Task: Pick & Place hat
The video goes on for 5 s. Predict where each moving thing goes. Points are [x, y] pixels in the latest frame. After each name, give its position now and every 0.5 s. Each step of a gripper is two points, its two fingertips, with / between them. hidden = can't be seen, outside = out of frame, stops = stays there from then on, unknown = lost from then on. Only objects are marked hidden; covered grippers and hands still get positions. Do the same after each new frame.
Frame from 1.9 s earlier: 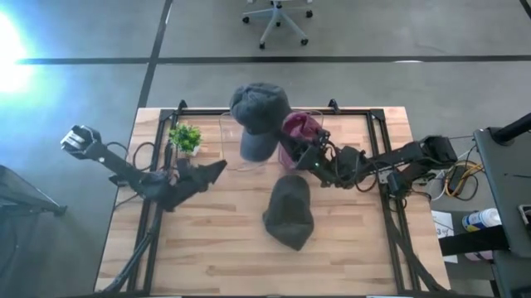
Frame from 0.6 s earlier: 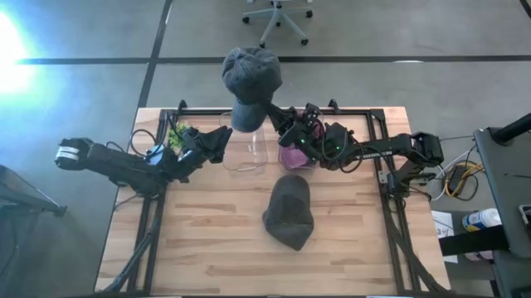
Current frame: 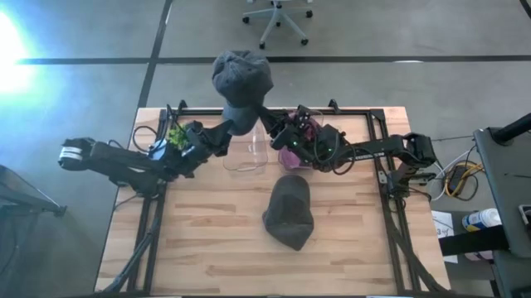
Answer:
blue-gray cap: [242, 89] [237, 89] [246, 115] [251, 135] [254, 149] [255, 160] [255, 158] [241, 127] [235, 99] [237, 87] [240, 85]
robot's left gripper: [235, 122]/[231, 121] [227, 120]/[226, 120] [212, 133]/[212, 133] [227, 169]/[227, 169] [228, 175]/[228, 175] [239, 179]/[239, 179] [239, 176]/[238, 176] [234, 159]/[234, 159] [221, 113]/[221, 113] [224, 110]/[224, 110] [229, 111]/[229, 111]
robot's right gripper: [256, 106]/[256, 105] [244, 125]/[245, 123] [268, 129]/[272, 124] [278, 104]/[278, 104] [281, 111]/[281, 111] [257, 163]/[257, 163] [262, 161]/[262, 161] [303, 124]/[303, 124] [270, 132]/[270, 125] [247, 123]/[245, 117] [242, 118]/[241, 114]

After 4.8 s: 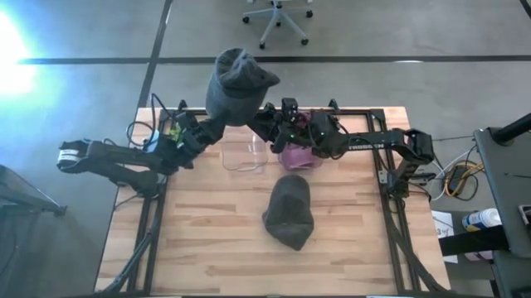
blue-gray cap: [238, 86] [243, 83] [248, 81] [244, 101] [238, 126] [232, 131] [233, 136] [237, 138] [238, 139] stops
robot's left gripper: [228, 111]/[228, 111] [231, 113]/[230, 113] [240, 134]/[241, 138] [227, 157]/[225, 164] [219, 160]/[215, 167] [219, 161]/[216, 169] [217, 161]/[215, 169] [215, 159]/[213, 168] [218, 160]/[216, 169] stops
robot's right gripper: [244, 119]/[242, 113] [242, 114]/[242, 113] [249, 101]/[249, 101] [244, 125]/[244, 125] [240, 147]/[240, 147] [232, 148]/[232, 148] [237, 153]/[240, 155] [253, 155]/[258, 156] [248, 140]/[252, 139] [235, 146]/[238, 145] [253, 149]/[256, 147]

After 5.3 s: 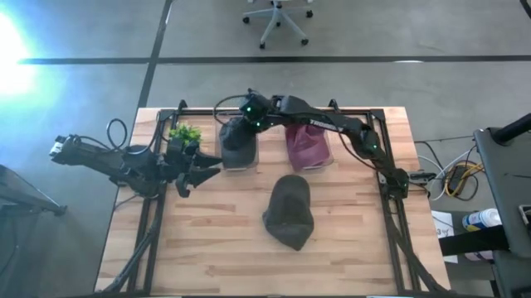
charcoal cap: [289, 212] [289, 212] [289, 212] [289, 212] [272, 220] [245, 233] [238, 235] [236, 235] [230, 232] [254, 195] [259, 200]
robot's left gripper: [221, 160]/[219, 168] [216, 158]/[213, 167] [214, 159]/[211, 167] [223, 174]/[222, 183] [234, 202]/[234, 211] [232, 221]/[234, 229] [225, 232]/[229, 239] [225, 232]/[229, 239] [233, 226]/[237, 233] [228, 210]/[230, 218] [225, 191]/[229, 198]
robot's right gripper: [243, 129]/[246, 127] [243, 137]/[246, 135] [243, 132]/[246, 130] [281, 170]/[283, 166] [305, 213]/[308, 209] [260, 234]/[261, 231] [272, 218]/[276, 215] [256, 227]/[261, 223] [245, 228]/[246, 228] [278, 202]/[278, 202] [295, 206]/[295, 206]

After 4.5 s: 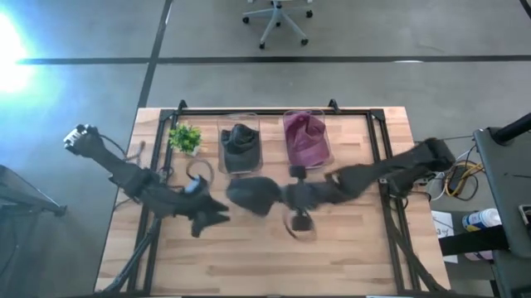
charcoal cap: [254, 195] [259, 200] [265, 204] [269, 208] [270, 208] [263, 211] [254, 215] [249, 213] [239, 202] [242, 190] [251, 139]
robot's left gripper: [228, 210]/[230, 218] [225, 191]/[229, 198] [234, 210]/[239, 214] [237, 199]/[241, 205] [215, 193]/[222, 198] [239, 196]/[244, 199] [260, 216]/[264, 223] [257, 217]/[260, 224] [235, 180]/[238, 187] [206, 143]/[209, 150] [199, 152]/[206, 157]
robot's right gripper: [278, 202]/[278, 202] [295, 206]/[295, 206] [292, 215]/[291, 215] [293, 212]/[293, 212] [294, 211]/[294, 211] [287, 215]/[287, 215] [272, 214]/[272, 213] [265, 215]/[265, 214] [266, 211]/[266, 211] [265, 202]/[265, 202] [259, 157]/[259, 157]

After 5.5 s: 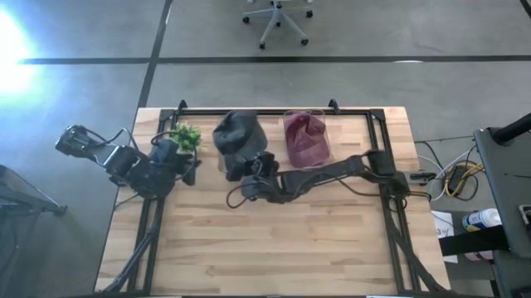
blue-gray cap: [241, 148] [241, 148] [241, 148] hidden hidden [237, 162] [237, 162] hidden hidden hidden hidden
charcoal cap: [240, 139] [238, 140] [237, 141] [236, 149] [235, 155] [239, 156] [241, 156] [241, 156] [241, 156] stops
clear plastic container: [240, 145] [240, 145] [240, 145] [238, 152] [236, 158] stops
robot's left gripper: [193, 157]/[201, 161] [190, 159]/[198, 163] [192, 162]/[201, 166] [195, 161]/[202, 165] [198, 159]/[206, 163] [201, 162]/[209, 165] [201, 163]/[209, 166] [202, 188]/[210, 191] [207, 186]/[214, 189] stops
robot's right gripper: [242, 153]/[243, 153] [238, 154]/[239, 154] [232, 156]/[235, 156] [221, 178]/[227, 175] [228, 204]/[232, 197] [254, 232]/[254, 226] [279, 187]/[281, 180] [263, 153]/[267, 151] [254, 158]/[257, 156] [271, 143]/[275, 141] [261, 153]/[264, 152]

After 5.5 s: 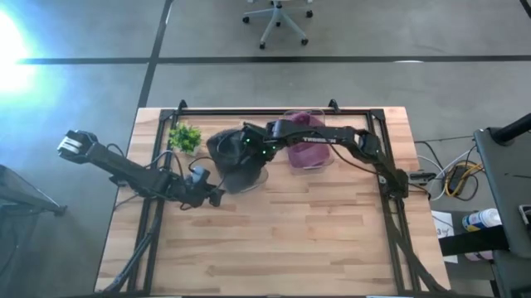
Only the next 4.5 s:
charcoal cap: [236, 160] [241, 162] [243, 163] [243, 164] [245, 169] [248, 169] [247, 168] [247, 165] [249, 156] [251, 151]
clear plastic container: [239, 161] [243, 163] [246, 163] [246, 165] [246, 170] [250, 170] [248, 168] [248, 166] [250, 157] [252, 152]
robot's left gripper: [219, 188]/[225, 191] [223, 187]/[229, 190] [228, 174]/[233, 180] [213, 184]/[220, 188] [212, 188]/[219, 192] [216, 185]/[222, 189] [210, 180]/[216, 186] [203, 173]/[210, 180] stops
robot's right gripper: [257, 164]/[259, 162] [266, 156]/[268, 154] [268, 149]/[270, 146] [255, 144]/[256, 141] [255, 157]/[256, 154] [258, 147]/[259, 144] [265, 213]/[263, 210] [241, 212]/[240, 209] [225, 182]/[226, 179] [221, 161]/[222, 157]

